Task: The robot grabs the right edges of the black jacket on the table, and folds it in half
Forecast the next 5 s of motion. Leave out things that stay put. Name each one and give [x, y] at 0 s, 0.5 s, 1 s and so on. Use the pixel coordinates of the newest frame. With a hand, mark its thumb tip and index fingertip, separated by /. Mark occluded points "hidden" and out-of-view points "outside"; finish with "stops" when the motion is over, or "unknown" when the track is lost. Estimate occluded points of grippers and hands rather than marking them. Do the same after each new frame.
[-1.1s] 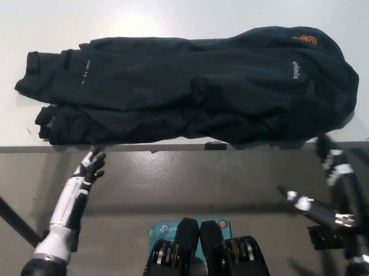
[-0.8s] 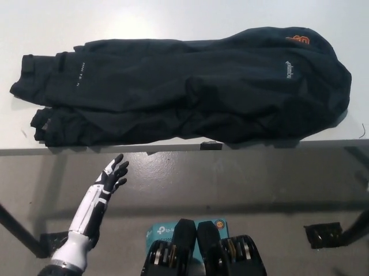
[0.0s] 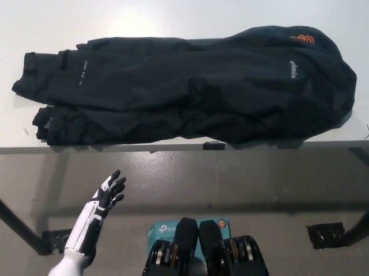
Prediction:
black jacket: [193, 88] [193, 88] [193, 88] [193, 88] [191, 88] [188, 87] [190, 85] [209, 85] [240, 79] [222, 75] [188, 78]
left robot hand: [108, 190]/[119, 170] [102, 190]/[113, 169] [94, 187]/[108, 165] [89, 183]/[107, 162] [86, 179]/[104, 158] [85, 174]/[104, 154] [85, 168]/[104, 148] [83, 163]/[102, 144] [81, 163]/[101, 144] [79, 168]/[98, 148] [80, 175]/[100, 156]
right robot hand: outside [360, 89]/[360, 73] [351, 95]/[357, 87] [344, 82]/[351, 82] [330, 74]/[338, 77] [321, 62]/[331, 64] [318, 38]/[331, 39] [349, 43]/[360, 42] outside outside outside

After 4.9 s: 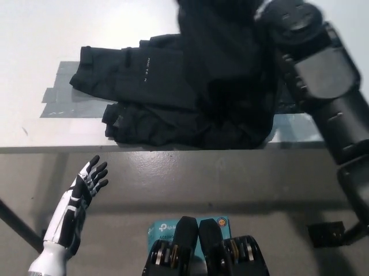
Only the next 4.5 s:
black jacket: [192, 79] [171, 76] [169, 80] stops
left robot hand: [78, 175]/[98, 156] [87, 175]/[107, 156] [91, 177]/[109, 157] [97, 182]/[109, 161] [100, 185]/[111, 162] [102, 186]/[113, 164] [103, 188]/[113, 168] [99, 182]/[109, 162] [92, 169]/[104, 149] [84, 178]/[101, 159]
right robot hand: outside [118, 54]/[116, 24] [103, 92]/[98, 53] [76, 113]/[55, 56] [33, 78]/[2, 24] [60, 11]/[50, 0] [232, 64]/[248, 10] [314, 144]/[361, 61] [289, 175]/[333, 115] [278, 202]/[314, 147]

